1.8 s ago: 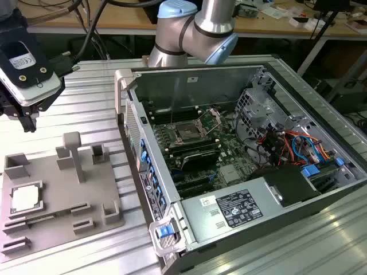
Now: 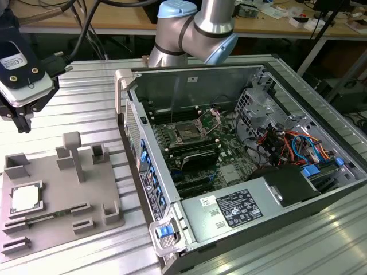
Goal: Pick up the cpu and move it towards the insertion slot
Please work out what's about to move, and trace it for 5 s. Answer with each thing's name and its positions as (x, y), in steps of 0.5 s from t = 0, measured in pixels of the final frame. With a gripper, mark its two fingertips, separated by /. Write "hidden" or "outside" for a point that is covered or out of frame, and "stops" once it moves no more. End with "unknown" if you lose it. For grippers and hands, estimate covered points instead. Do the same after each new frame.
black two-finger gripper: (21, 132)/(27, 132) (18, 133)/(26, 132) (15, 133)/(25, 133) (12, 134)/(24, 133) (9, 134)/(24, 133) (5, 135)/(26, 132) (3, 135)/(28, 132) (1, 135)/(29, 132) (0, 136)/(30, 132) (0, 142)/(24, 138) (0, 148)/(18, 144)

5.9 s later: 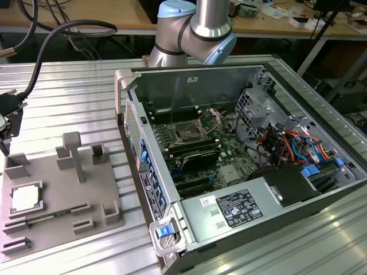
black two-finger gripper: (0, 160)/(7, 155) (0, 160)/(7, 155) (0, 160)/(8, 155) (0, 161)/(10, 155) (0, 170)/(14, 163) (0, 178)/(17, 172) (0, 182)/(21, 175) (0, 185)/(25, 179) (0, 188)/(28, 182) (0, 192)/(32, 185) (1, 194)/(34, 188)

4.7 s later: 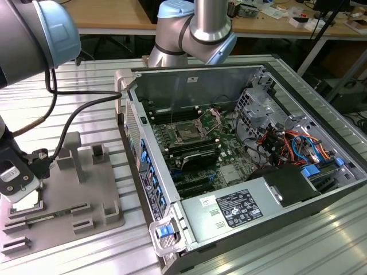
black two-finger gripper: (0, 193)/(33, 187) (1, 195)/(35, 188) (3, 197)/(37, 190) (4, 198)/(38, 192) (5, 199)/(39, 192) (6, 200)/(40, 193) (7, 201)/(41, 194) (8, 201)/(42, 195) (11, 201)/(40, 196) stops

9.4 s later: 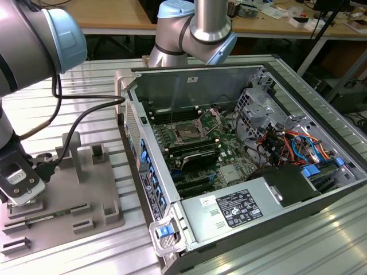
silver square CPU: (22, 194) (21, 193) (20, 191) (19, 190) (18, 189) (17, 187) (17, 187) (16, 186) (16, 185) (15, 184) (14, 182)
black two-finger gripper: (8, 197)/(36, 191) (7, 195)/(35, 190) (6, 194)/(34, 189) (5, 193)/(33, 188) (4, 192)/(32, 186) (3, 190)/(32, 185) (2, 189)/(31, 184) (2, 189)/(31, 184) (2, 188)/(30, 183) (1, 187)/(30, 182) (1, 185)/(29, 179)

